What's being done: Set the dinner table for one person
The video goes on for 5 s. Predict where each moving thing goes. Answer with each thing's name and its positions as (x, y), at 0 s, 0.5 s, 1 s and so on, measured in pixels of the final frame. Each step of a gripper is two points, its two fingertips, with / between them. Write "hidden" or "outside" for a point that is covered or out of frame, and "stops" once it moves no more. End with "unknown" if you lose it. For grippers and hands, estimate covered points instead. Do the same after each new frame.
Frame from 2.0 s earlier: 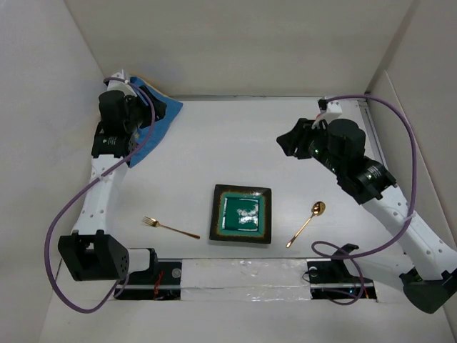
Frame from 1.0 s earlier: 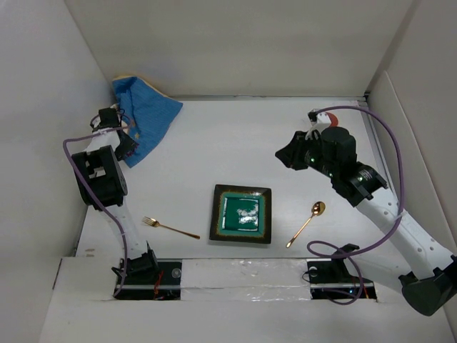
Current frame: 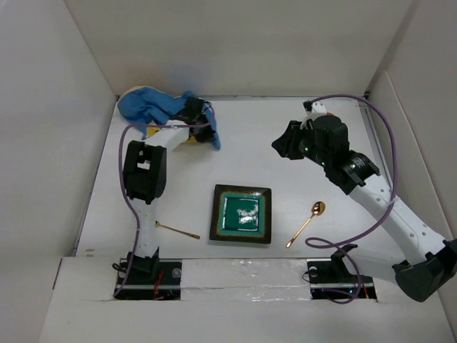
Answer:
blue Pikachu placemat: (169, 116) (189, 122) (189, 122) (189, 122) (189, 121) (191, 108) (170, 121) (164, 140) (159, 141) (172, 143) (217, 150)
robot's left gripper: (213, 139)/(215, 138) (204, 134)/(214, 129) (163, 157)/(174, 144) (171, 154)/(180, 140) (177, 147)/(178, 145) (171, 85)/(172, 84) (166, 134)/(168, 134) (147, 158)/(148, 157) (148, 167)/(150, 166) (162, 168)/(165, 166) (160, 174)/(174, 167)
robot's right gripper: (271, 143)/(277, 143) (267, 144)/(267, 144) (247, 133)/(259, 136) (243, 134)/(252, 137) (248, 136)/(248, 136) (256, 81)/(256, 81) (263, 126)/(263, 126) (207, 157)/(219, 157) (208, 163)/(216, 163) (235, 153)/(235, 153) (283, 153)/(283, 153)

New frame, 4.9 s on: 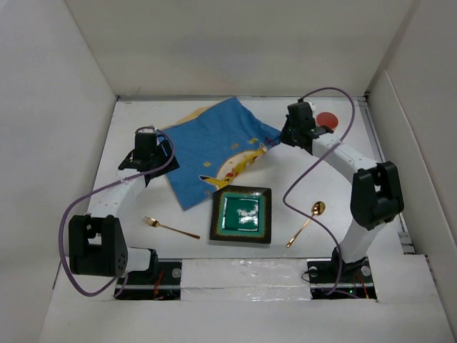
blue Pikachu placemat: (214, 150) (223, 149) (225, 142) (227, 144) (227, 144) (227, 144) (227, 137) (233, 104) (236, 126) (233, 79) (233, 129)
robot's left gripper: (160, 171)/(176, 164) (171, 168)/(173, 167) (169, 142)/(179, 138) (167, 185)/(177, 177) (170, 184)/(178, 175) (170, 180)/(173, 178) (169, 162)/(170, 161) (145, 63)/(147, 62) (154, 63)/(155, 62) (159, 65)/(160, 64) (175, 156)/(176, 155)
robot's right gripper: (280, 139)/(280, 139) (284, 161)/(284, 161) (287, 171)/(287, 171) (285, 169)/(296, 174) (284, 171)/(295, 178) (279, 173)/(287, 181) (282, 160)/(282, 160) (309, 81)/(309, 81) (305, 70)/(305, 70) (299, 62)/(299, 62) (285, 152)/(285, 152)

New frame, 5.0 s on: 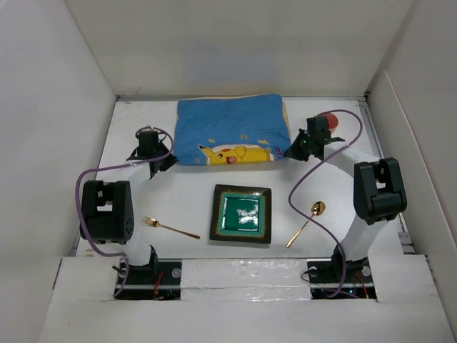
blue Pikachu placemat: (233, 131) (234, 143) (234, 148) stops
square green plate: (241, 214) (241, 214) (241, 214) (241, 214) (241, 214) (241, 214) (243, 213) (233, 181) (223, 147) stops
robot's left gripper: (175, 160)/(177, 159) (176, 179)/(177, 178) (175, 185)/(176, 184) (171, 192)/(175, 188) (170, 149)/(172, 148) (174, 139)/(180, 137) (182, 130)/(189, 129) (173, 116)/(186, 113) (176, 114)/(188, 112) (177, 118)/(190, 115) (180, 119)/(189, 117)
robot's right gripper: (285, 154)/(285, 154) (288, 170)/(288, 170) (288, 178)/(288, 178) (289, 182)/(292, 184) (284, 181)/(284, 181) (260, 210)/(268, 213) (258, 213)/(258, 213) (259, 176)/(259, 176) (241, 142)/(241, 142) (241, 144)/(243, 145) (246, 140)/(255, 144)

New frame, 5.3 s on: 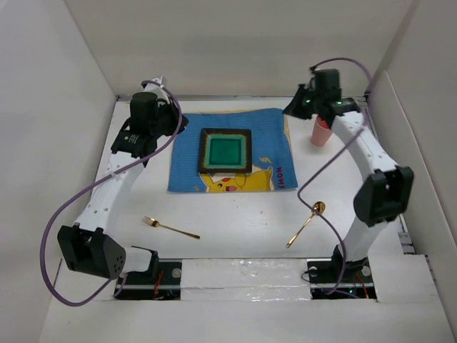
pink cup: (324, 129) (324, 129) (322, 124) (302, 108) (273, 102) (271, 114) stops
robot's left gripper: (186, 120)/(188, 119) (189, 124)/(194, 123) (190, 128)/(195, 127) (190, 128)/(195, 127) (190, 128)/(195, 127) (190, 128)/(194, 127) (190, 131)/(195, 130) (199, 137)/(204, 137) (206, 148)/(212, 148) (205, 152)/(211, 152) (196, 153)/(202, 153)
robot's right gripper: (285, 111)/(285, 111) (339, 116)/(345, 121) (337, 129)/(337, 129) (321, 83)/(321, 83) (286, 105)/(286, 105) (284, 111)/(284, 111) (277, 107)/(288, 110) (313, 137)/(313, 137) (305, 214)/(311, 219) (303, 223)/(307, 226) (300, 222)/(302, 223)

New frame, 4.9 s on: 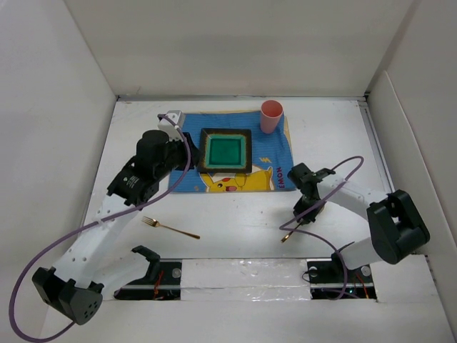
gold spoon: (304, 221) (304, 221) (305, 214) (307, 192) (287, 173) (268, 158) stops
robot's left gripper: (196, 152)/(202, 152) (201, 158)/(207, 159) (197, 157)/(203, 158) (197, 158)/(203, 159) (192, 149)/(199, 148) (191, 155)/(198, 152) (191, 155)/(197, 153) (190, 153)/(194, 152) (178, 108)/(183, 107) (148, 96)/(160, 91) (159, 106)/(171, 102)
robot's right gripper: (300, 222)/(302, 223) (302, 221)/(305, 223) (303, 220)/(303, 220) (312, 196)/(312, 196) (278, 164)/(278, 164) (269, 155)/(269, 155) (269, 155)/(270, 155) (267, 147)/(267, 147) (201, 193)/(202, 192) (168, 235)/(173, 227) (165, 228)/(170, 221)

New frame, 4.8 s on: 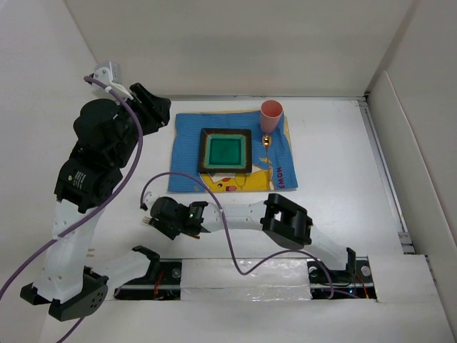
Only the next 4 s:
gold fork: (170, 228) (172, 217) (178, 175) (181, 148) (185, 153) (188, 157) stops
robot's left gripper: (156, 103)/(168, 99) (159, 108)/(171, 104) (160, 110)/(172, 106) (168, 116)/(179, 112) (171, 123)/(182, 120) (170, 128)/(180, 125) (169, 129)/(180, 125) (154, 111)/(174, 104) (144, 104)/(166, 95)
robot's right gripper: (166, 231)/(171, 223) (168, 225)/(168, 224) (176, 199)/(176, 199) (178, 135)/(178, 135) (185, 148)/(185, 148) (189, 151)/(189, 151) (185, 152)/(191, 153) (182, 104)/(204, 107) (318, 89)/(339, 100)

